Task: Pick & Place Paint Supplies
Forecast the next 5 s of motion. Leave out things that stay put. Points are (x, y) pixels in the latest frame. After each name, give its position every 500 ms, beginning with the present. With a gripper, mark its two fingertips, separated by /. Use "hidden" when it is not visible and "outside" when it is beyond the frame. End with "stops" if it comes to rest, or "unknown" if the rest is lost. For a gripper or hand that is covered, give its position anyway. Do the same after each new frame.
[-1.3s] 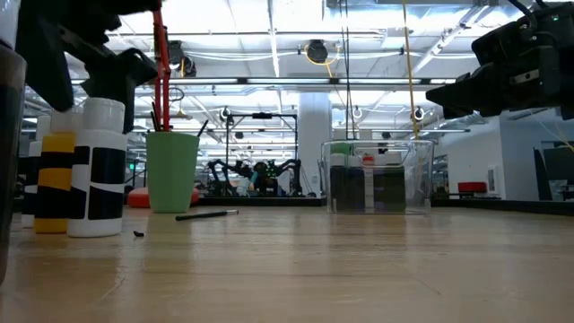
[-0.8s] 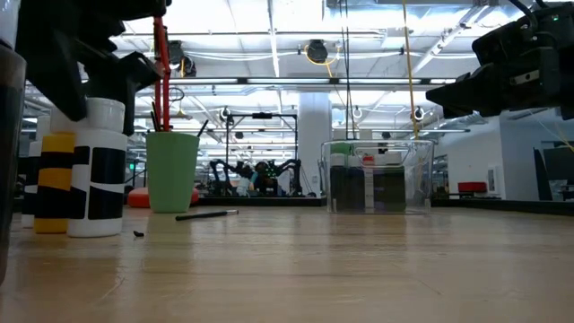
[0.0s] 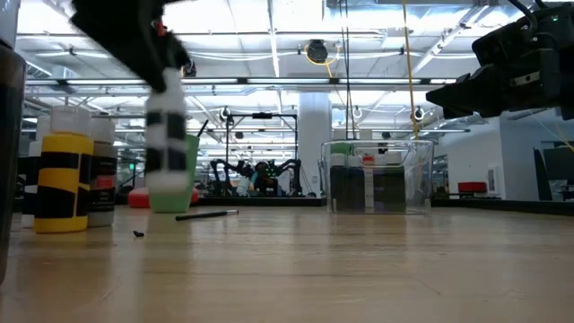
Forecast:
white paint bottle with black tape: (167, 131) (232, 142) (297, 153) (361, 164) (360, 170) (358, 175) (357, 179) stops
robot's left gripper: (180, 95)/(170, 87) outside (354, 94)/(359, 90) (363, 141)/(369, 139) (360, 162)/(366, 162) (348, 134)/(360, 131) outside (95, 35)/outside (83, 102)/(52, 87) (67, 146)/(37, 139) (76, 146)/(46, 137)
robot's right gripper: (431, 93)/(430, 93) (431, 94)/(430, 94) (431, 95)/(430, 95) (431, 98)/(431, 98) (432, 100)/(431, 100) (432, 102)/(432, 102) (433, 109)/(433, 109) (434, 113)/(434, 113) stops

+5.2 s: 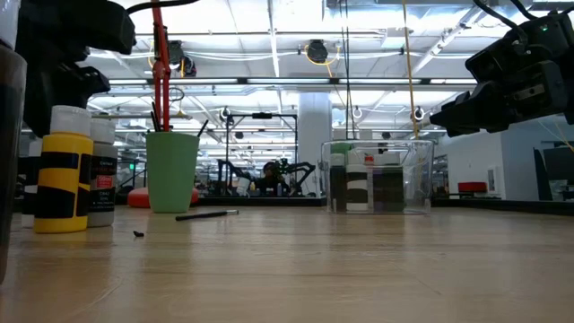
white paint bottle with black tape: (43, 172) (111, 96) (178, 20) (333, 76) (335, 136) (335, 166) (335, 180) stops
robot's left gripper: (76, 146)/(47, 138) (67, 129)/(54, 124) (178, 1)/outside (326, 58)/(329, 54) (330, 115)/(335, 112) (330, 147)/(335, 146) (328, 163)/(336, 162) (300, 106)/(310, 97) (186, 18)/outside (111, 19)/outside (124, 45)/(86, 10)

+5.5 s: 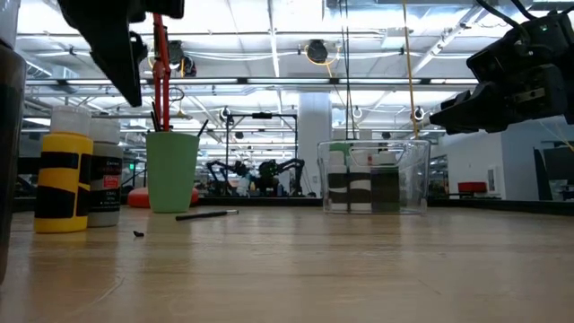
gray paint bottle with black and red label: (102, 172) (102, 172) (103, 172) (106, 173) (115, 175) (208, 84) (345, 82) (345, 134) (347, 173) (350, 181) (351, 181)
robot's left gripper: (142, 109)/(134, 91) (112, 141)/(109, 137) (103, 141)/(101, 139) (107, 141)/(105, 140) (122, 142)/(121, 142) (210, 61)/(212, 55) (338, 62)/(343, 58) (337, 114)/(342, 112) (344, 154)/(349, 155) (342, 156)/(353, 156) (307, 88)/(315, 80)

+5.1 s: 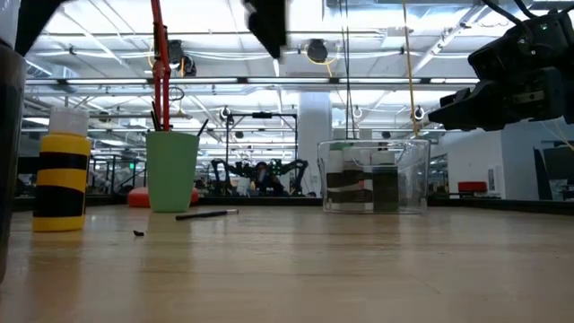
yellow paint bottle with black tape: (63, 170) (63, 170) (63, 170) (63, 170) (63, 170) (63, 170) (72, 166) (112, 124) (253, 73) (345, 95) (359, 120)
robot's left gripper: (279, 58)/(283, 46) outside (90, 69)/(63, 43) (91, 114)/(61, 92) (94, 130)/(58, 108) (94, 140)/(57, 123) (88, 137)/(74, 130) (108, 109)/(95, 101) (258, 55)/(257, 48) (336, 76)/(340, 73) (364, 72)/(368, 70)

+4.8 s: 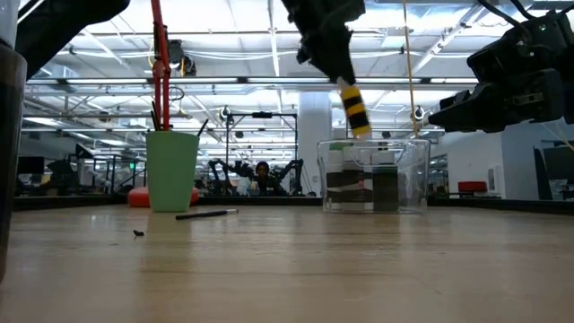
yellow paint bottle with black tape: (354, 108) (367, 139) (376, 167) (375, 178) (380, 181) stops
robot's left gripper: (350, 83)/(354, 81) (373, 100)/(376, 99) (376, 141)/(379, 141) (372, 151)/(376, 151) (372, 149)/(379, 150) (282, 5)/outside outside (120, 52)/(120, 52) (128, 82)/(128, 82) (124, 102)/(124, 102) (121, 111)/(121, 111)

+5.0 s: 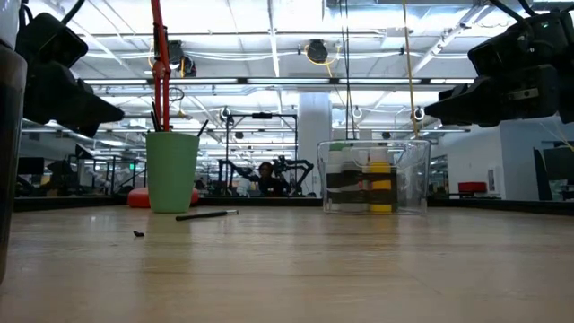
dark brown paint bottle: (4, 144) (4, 144) (4, 144) (4, 144) (4, 144) (4, 144) (9, 146) (7, 126) (194, 65) (352, 53) (377, 104)
robot's left gripper: (121, 111)/(121, 111) (128, 113)/(127, 112) (121, 112)/(120, 112) (117, 116)/(116, 115) (116, 118)/(115, 117) (95, 130)/(94, 130) (92, 138)/(91, 138) (92, 138)/(91, 138) (107, 138)/(106, 138) (126, 121)/(125, 120) (134, 118)/(133, 117)
robot's right gripper: (429, 107)/(429, 107) (434, 55)/(434, 56) (296, 29)/(294, 30) outside outside/(63, 4) outside/(25, 15) outside/(29, 63) outside outside (356, 40)/(355, 42) (371, 78)/(373, 78)

